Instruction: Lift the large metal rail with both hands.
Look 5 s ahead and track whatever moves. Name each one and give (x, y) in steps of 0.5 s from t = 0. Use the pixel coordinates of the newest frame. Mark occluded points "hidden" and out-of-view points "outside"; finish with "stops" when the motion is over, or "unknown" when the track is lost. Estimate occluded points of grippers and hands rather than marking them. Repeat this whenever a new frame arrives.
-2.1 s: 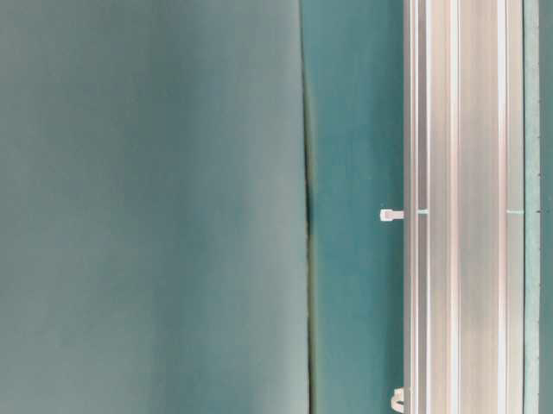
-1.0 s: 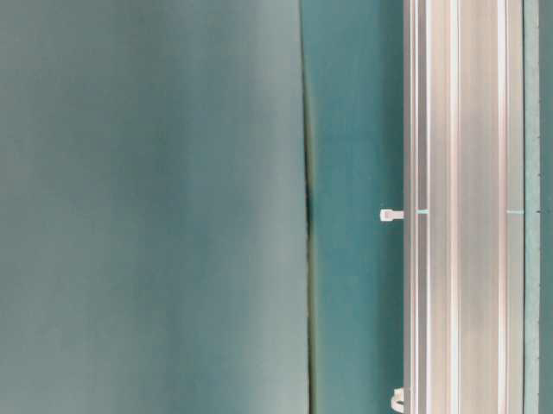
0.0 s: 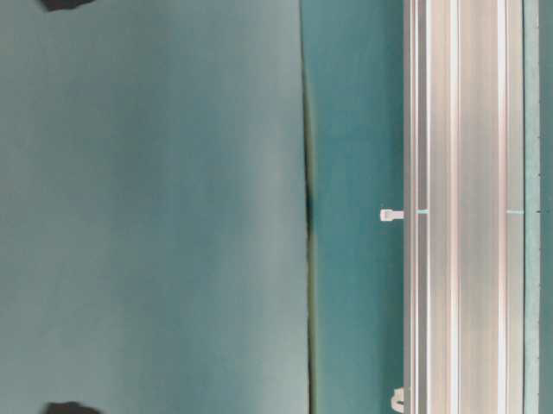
large metal rail: (464, 209) (464, 209) (464, 209) (463, 209) (461, 209) (403, 205) (211, 208) (98, 209) hidden hidden hidden

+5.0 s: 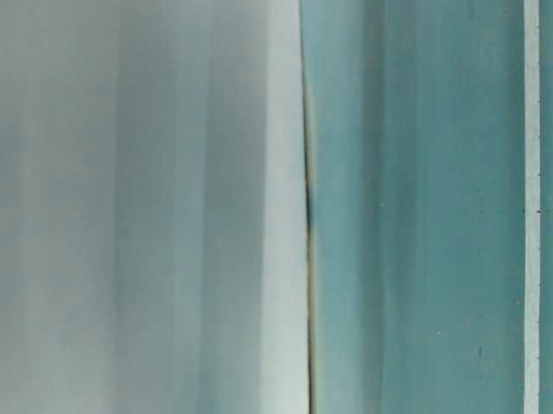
large metal rail: hidden (3, 207) (112, 203) (245, 206) (376, 211) (438, 208) (456, 206) (461, 206) (465, 206) (464, 211) (462, 211)

